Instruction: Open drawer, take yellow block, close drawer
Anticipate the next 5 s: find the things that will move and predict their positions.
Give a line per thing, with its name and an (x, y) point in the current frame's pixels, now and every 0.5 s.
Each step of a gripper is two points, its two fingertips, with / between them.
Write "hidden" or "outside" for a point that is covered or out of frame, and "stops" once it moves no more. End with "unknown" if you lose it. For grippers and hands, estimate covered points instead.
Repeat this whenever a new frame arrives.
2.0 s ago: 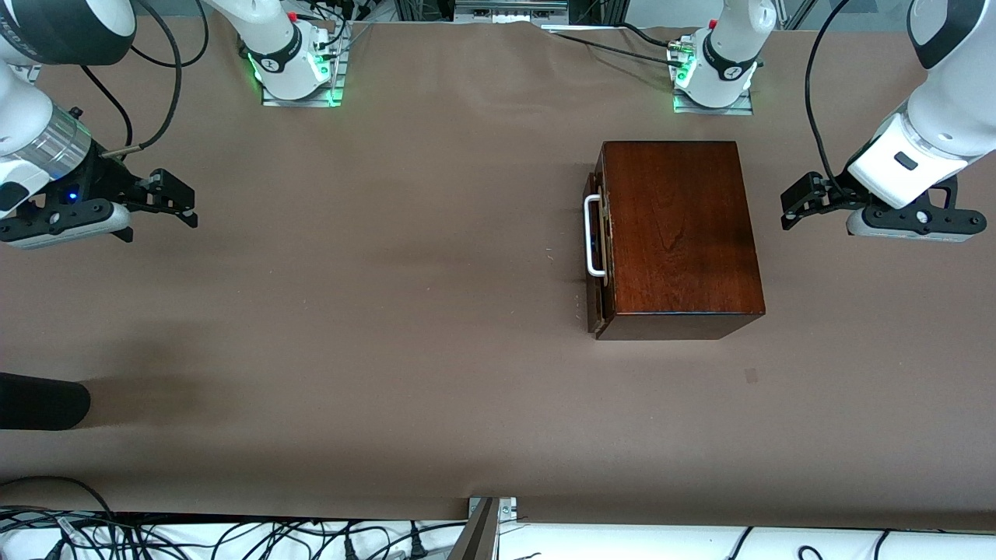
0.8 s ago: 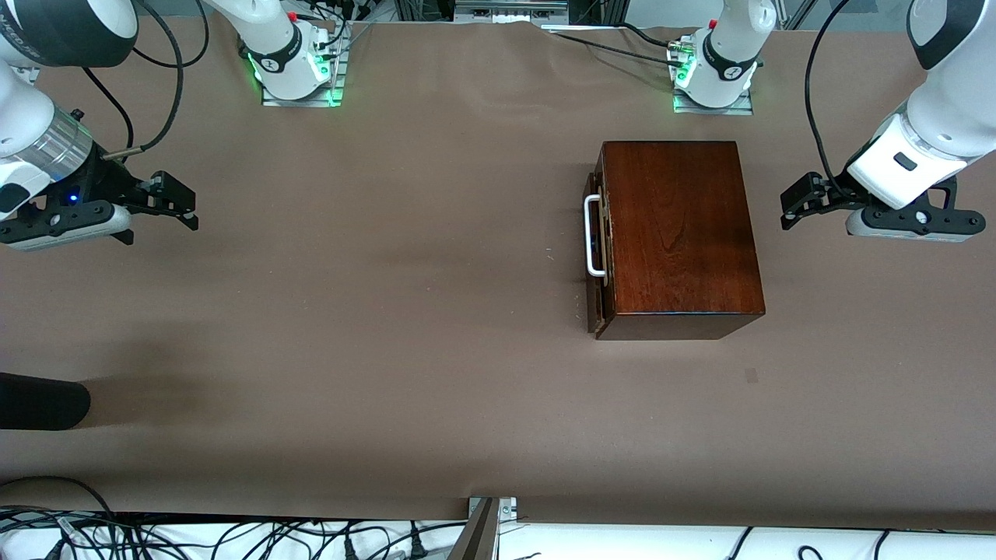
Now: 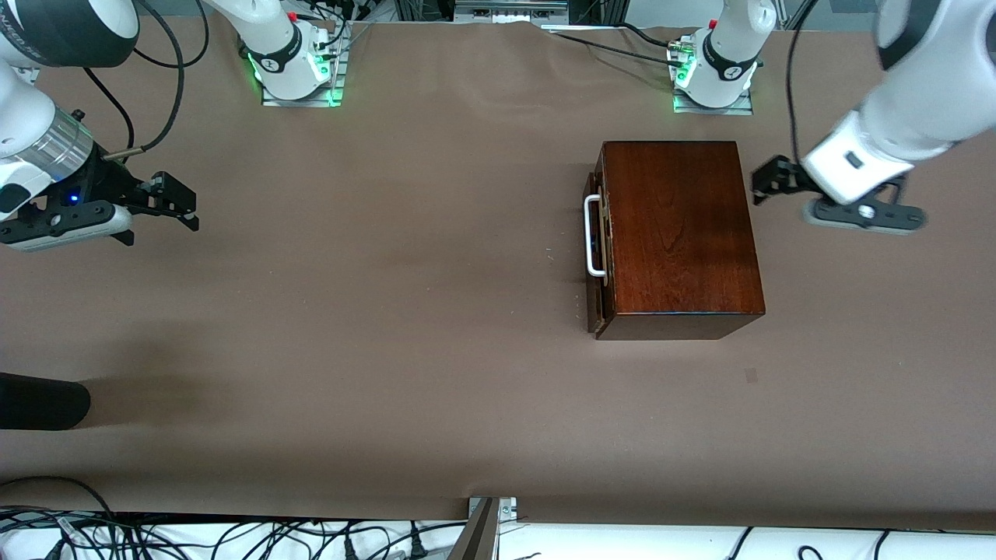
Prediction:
wooden drawer with white handle: (657, 236) (657, 236) (657, 236) (657, 236) (655, 236) (652, 236) (649, 236) (621, 236) (602, 236) stops
robot's left gripper: (764, 194)/(825, 200) (643, 179)/(700, 189) (561, 211)/(613, 215) (558, 223)/(604, 227) (556, 221)/(599, 225) (555, 230)/(597, 233) (541, 233)/(583, 233) (511, 237)/(553, 235) (490, 236)/(532, 234) (509, 232)/(558, 229) (644, 258)/(703, 260)
robot's right gripper: (134, 240)/(194, 227) (135, 240)/(195, 227) (135, 240)/(195, 227) (138, 240)/(197, 226) (144, 240)/(203, 226) (137, 236)/(196, 223) (134, 222)/(191, 217) (129, 222)/(188, 218) (113, 236)/(177, 231) (109, 234)/(173, 231) (119, 229)/(180, 225)

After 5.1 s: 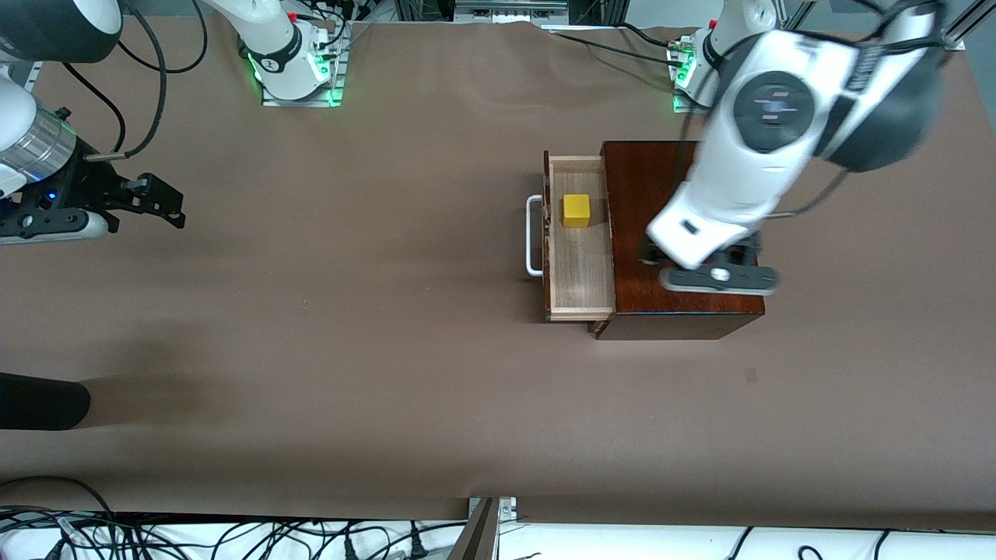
robot's left gripper: (664, 262)/(724, 264) (753, 263)/(817, 264) (766, 256)/(830, 259) (806, 258)/(868, 263) (846, 205)/(908, 207) (832, 200)/(893, 202) (838, 206)/(900, 208) (838, 213)/(901, 216) (808, 277)/(866, 281) (795, 280)/(854, 285) (794, 280)/(853, 286)
robot's right gripper: (119, 227)/(180, 223) (121, 219)/(181, 215) (121, 219)/(182, 215) (119, 222)/(180, 217) (120, 223)/(181, 218) (120, 223)/(181, 219) (121, 223)/(182, 219) (290, 208)/(342, 181) (489, 172)/(514, 132) (561, 206)/(568, 166) (568, 216)/(570, 177)

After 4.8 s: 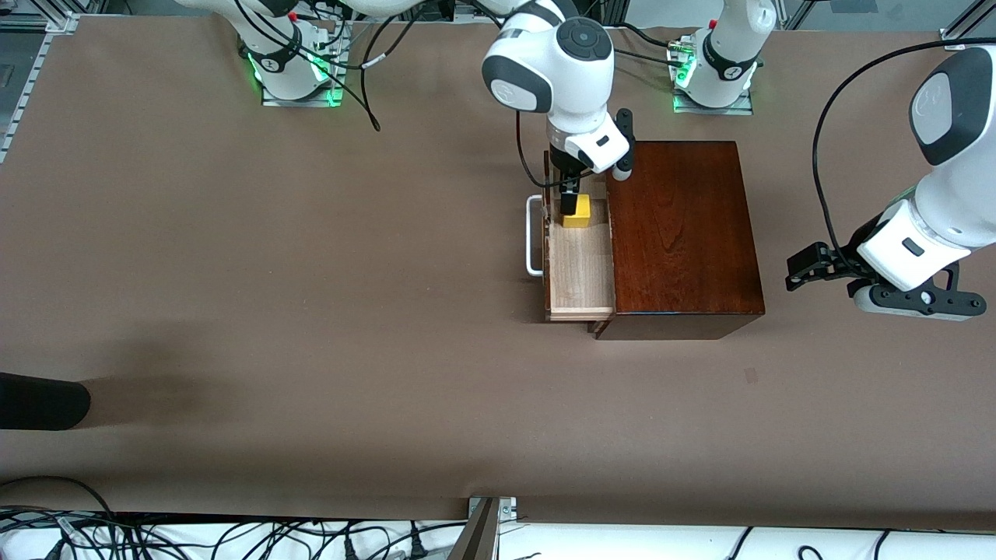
yellow block: (576, 210) (576, 210) (576, 210) (572, 216) (478, 240) (373, 266) (291, 285) (269, 289) (280, 280) stops
robot's left gripper: (795, 280)/(855, 286) (790, 279)/(850, 285) (791, 278)/(851, 285) (806, 282)/(865, 286) (797, 281)/(857, 287) (788, 279)/(847, 286) (770, 268)/(829, 279) (680, 216)/(732, 239) (545, 173)/(583, 204) (511, 190)/(530, 235) (500, 201)/(504, 244)
robot's right gripper: (567, 213)/(569, 174) (567, 219)/(569, 181) (572, 230)/(573, 194) (568, 229)/(569, 208) (546, 226)/(553, 201) (361, 279)/(386, 253) (262, 285)/(292, 265) (257, 294)/(282, 285) (269, 278)/(293, 274) (275, 275)/(298, 273) (253, 282)/(294, 277)

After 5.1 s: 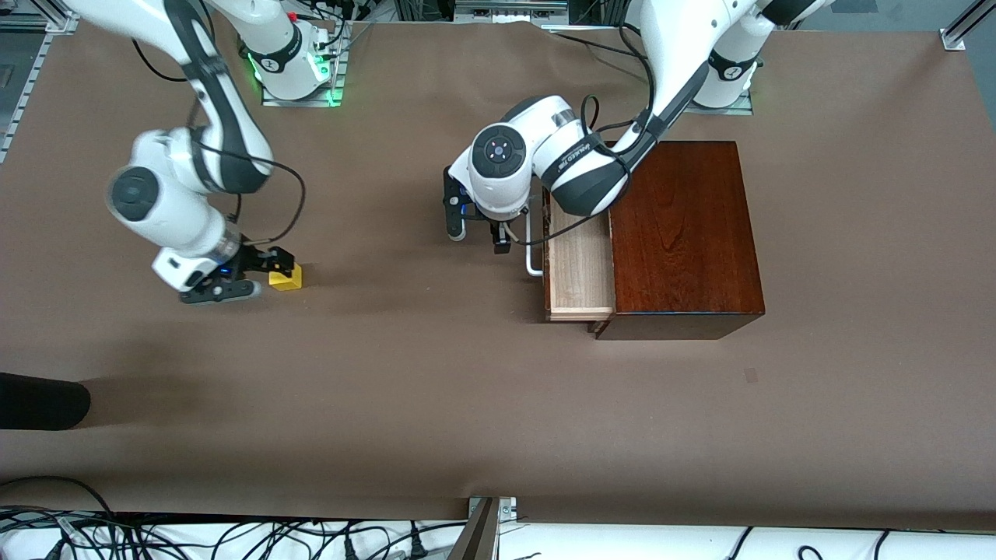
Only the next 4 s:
wooden drawer with white handle: (599, 236) (618, 236) (634, 236) (649, 236) (657, 236) stops
robot's left gripper: (500, 202)/(504, 244) (539, 207)/(541, 250) (575, 205)/(579, 249) (582, 209)/(588, 252) (590, 216)/(598, 263) (616, 229)/(628, 276) (626, 235)/(641, 285) (681, 250)/(707, 301) (773, 254)/(827, 293)
robot's right gripper: (245, 280)/(288, 274) (177, 249)/(232, 240) (153, 242)/(211, 234) (131, 247)/(191, 240) stops

